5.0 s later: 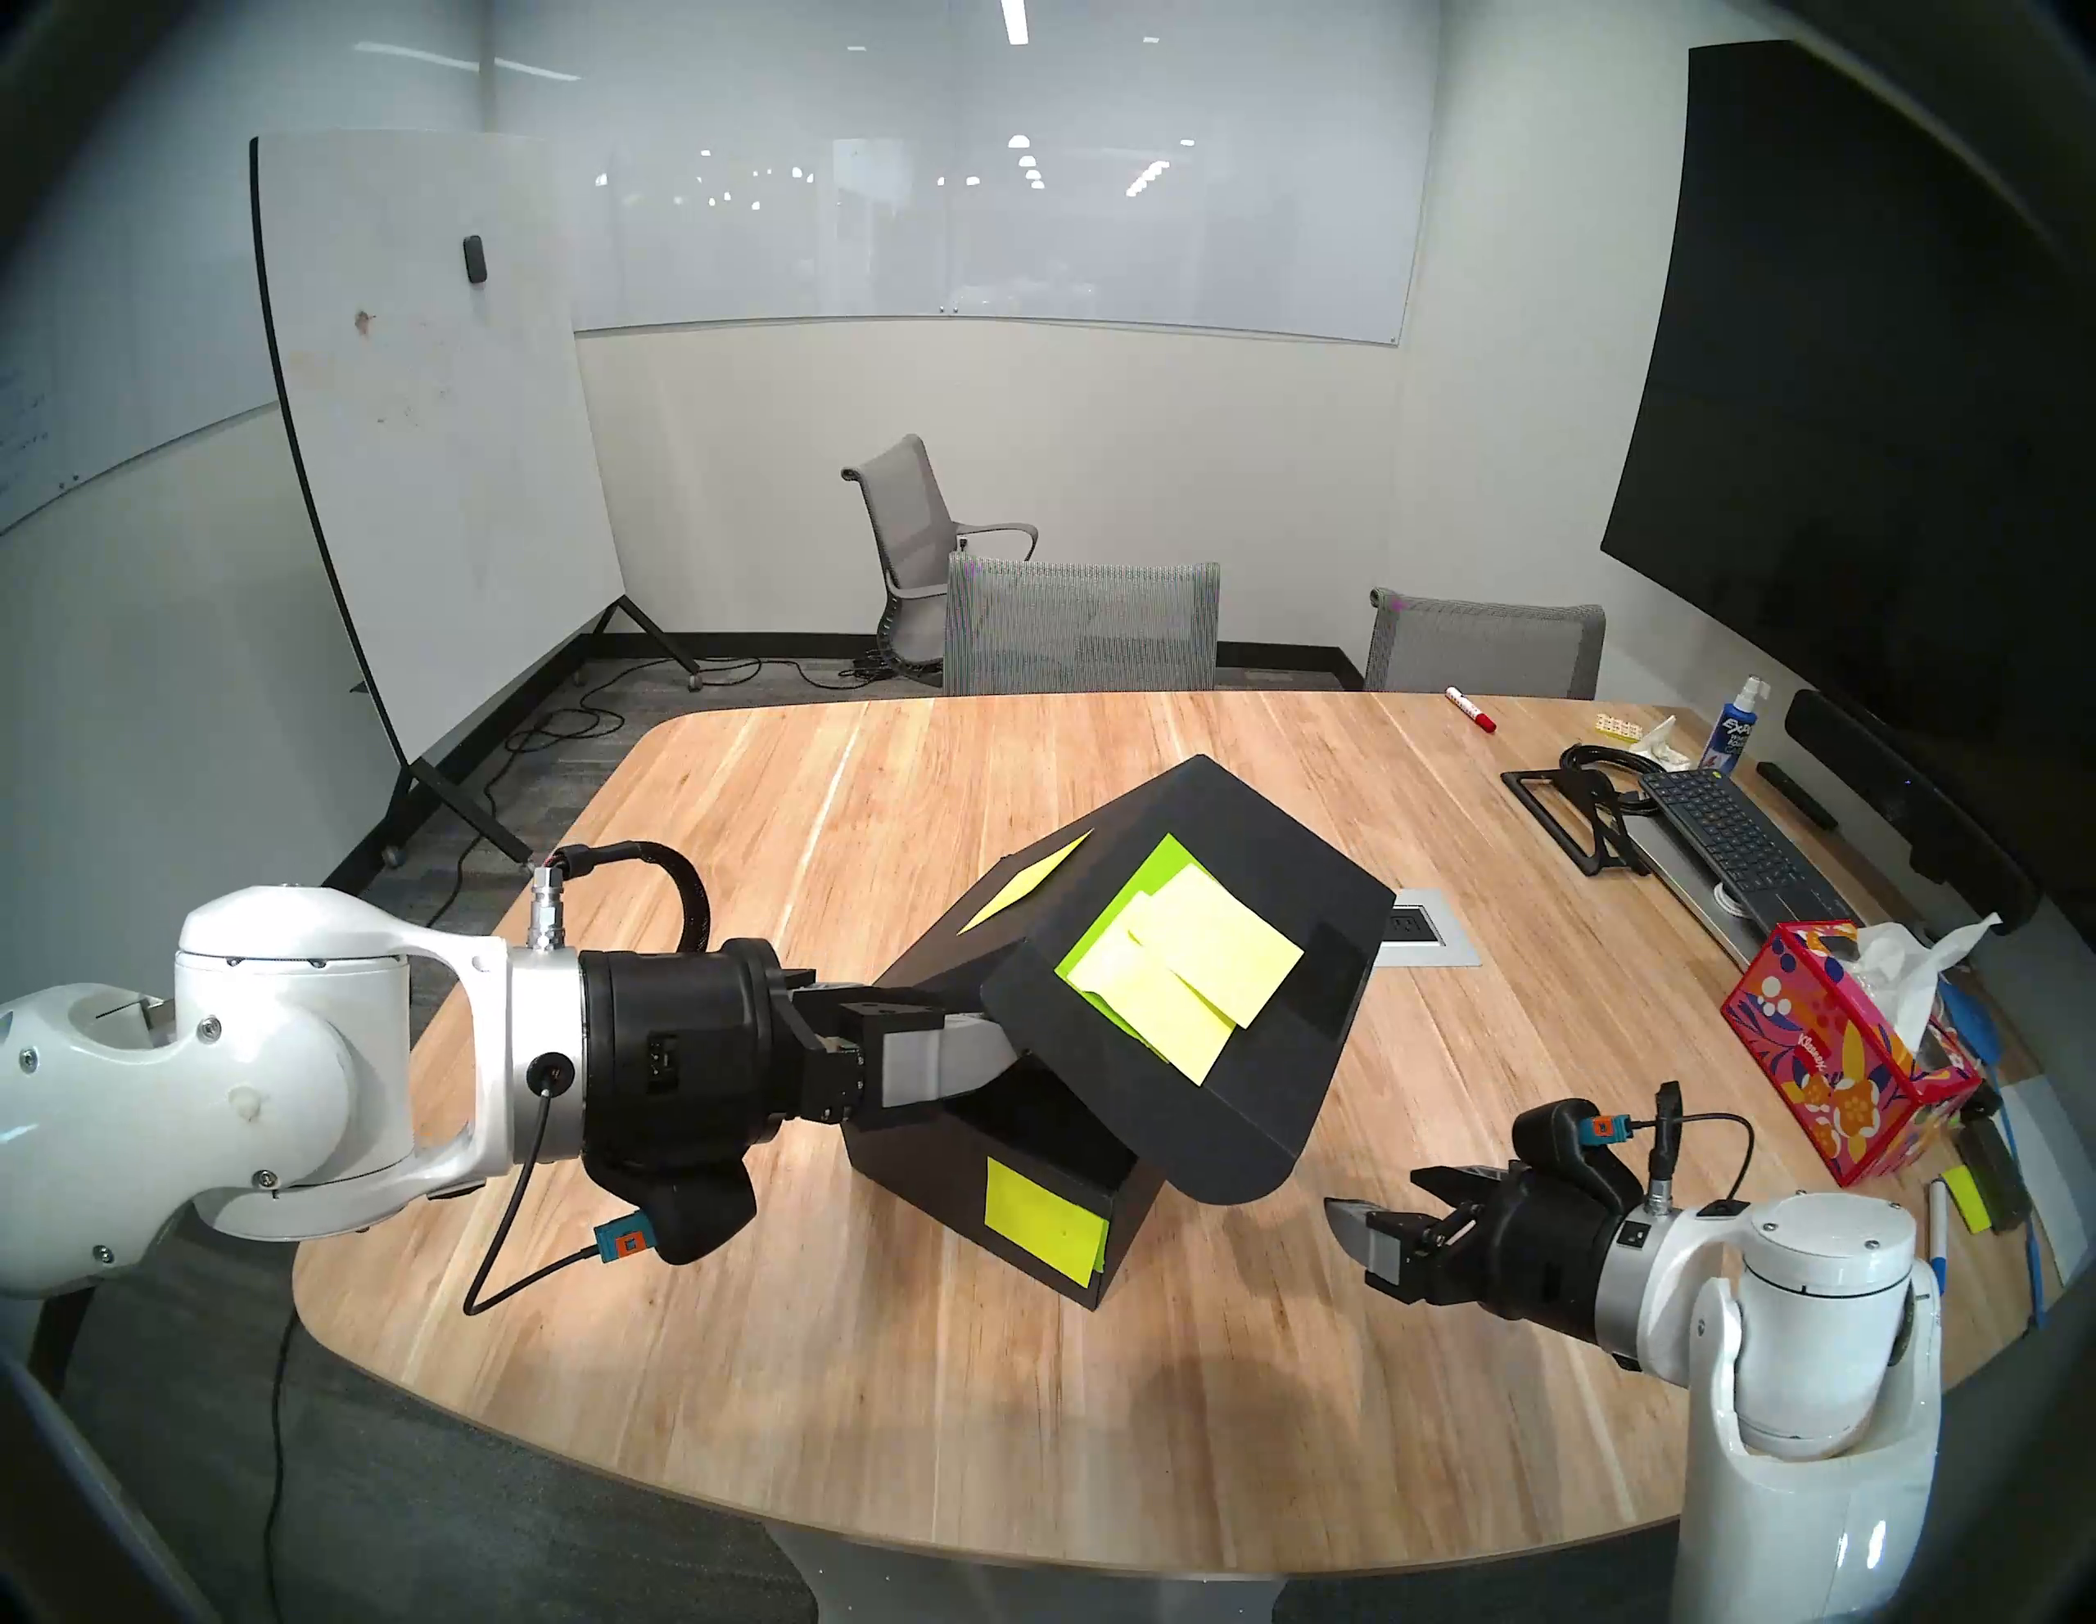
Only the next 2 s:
black cardboard box with hinged lid: [1107, 1025] [1085, 1058] [1063, 1090] stops
robot's left gripper: [1029, 1035]/[942, 1011] [1001, 1060]/[914, 1077] [980, 1041]/[896, 1076] [969, 1022]/[886, 1069] [971, 1010]/[890, 1062]
robot's right gripper: [1407, 1177]/[1325, 1204] [1480, 1196]/[1395, 1224] [1490, 1210]/[1408, 1242] [1489, 1218]/[1410, 1255] [1487, 1222]/[1411, 1263]

